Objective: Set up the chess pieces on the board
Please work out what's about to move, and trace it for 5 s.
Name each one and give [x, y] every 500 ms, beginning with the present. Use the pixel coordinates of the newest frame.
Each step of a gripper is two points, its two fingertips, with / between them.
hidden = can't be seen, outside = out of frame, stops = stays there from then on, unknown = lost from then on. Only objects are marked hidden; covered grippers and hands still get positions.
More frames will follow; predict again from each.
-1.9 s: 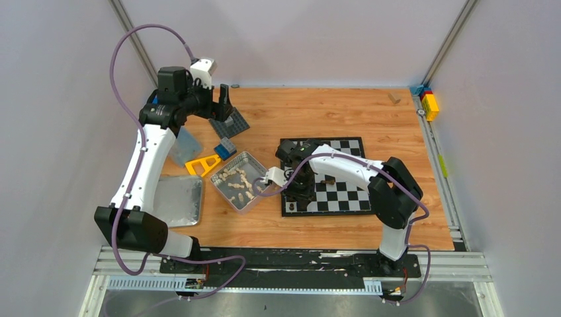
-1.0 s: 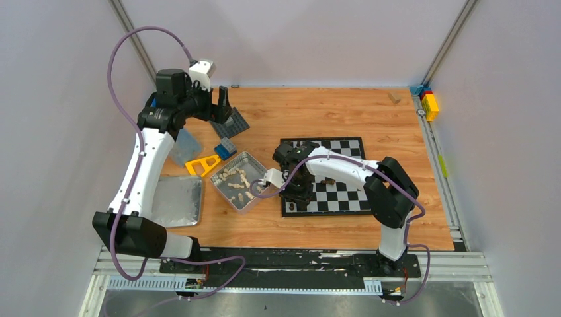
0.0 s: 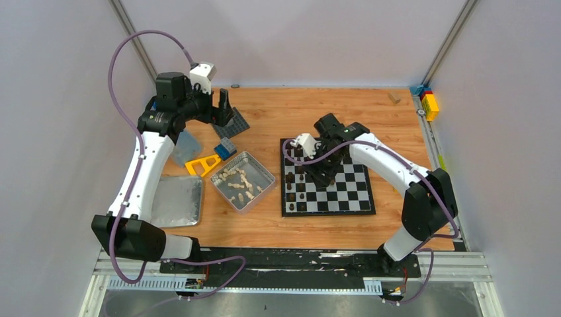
dark brown chess piece: hidden [326, 182] [324, 182] [324, 182] [323, 175] [301, 147] [299, 145] [299, 145] [299, 145] [291, 145] [289, 153]
robot's left gripper: [211, 106]/[234, 113] [216, 106]/[237, 113] [218, 107]/[238, 114] [218, 107]/[239, 114] [230, 113]/[247, 121] [264, 129]/[272, 136] [289, 138]/[294, 142] [295, 141]/[298, 143] [297, 143]/[297, 143] [291, 142]/[291, 142] [286, 151]/[286, 151]
robot's right gripper: [317, 188]/[323, 175] [327, 182]/[333, 171] [329, 184]/[334, 176] [330, 184]/[332, 181] [324, 177]/[326, 174] [305, 150]/[306, 147] [301, 149]/[303, 146] [301, 148]/[302, 146] [301, 149]/[302, 147] [307, 155]/[313, 146] [325, 159]/[333, 152]

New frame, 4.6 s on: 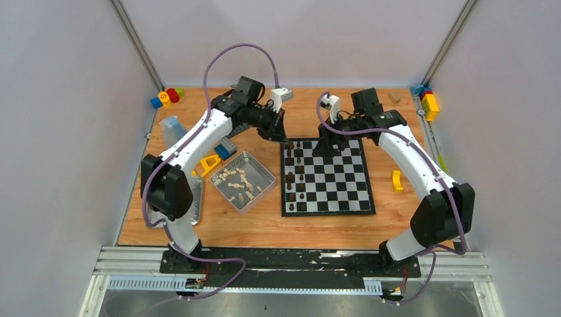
dark brown chess piece: [290, 144] [289, 154] [291, 160] [293, 161] [294, 161] stops
robot's left gripper: [288, 142]/[288, 142] [287, 153]/[287, 153] [288, 161]/[288, 161] [292, 165]/[292, 165] [292, 166]/[292, 166] [292, 166]/[292, 166] [292, 166]/[293, 168] [290, 164]/[294, 168] [286, 154]/[294, 164] [251, 125]/[269, 141] [201, 115]/[226, 124]
robot's right gripper: [313, 154]/[320, 145] [326, 161]/[334, 153] [327, 164]/[335, 157] [331, 161]/[339, 155] [332, 162]/[340, 156] [332, 162]/[339, 156] [331, 162]/[339, 156] [331, 162]/[339, 156] [338, 157]/[346, 152] [349, 140]/[361, 135] [353, 130]/[374, 125]

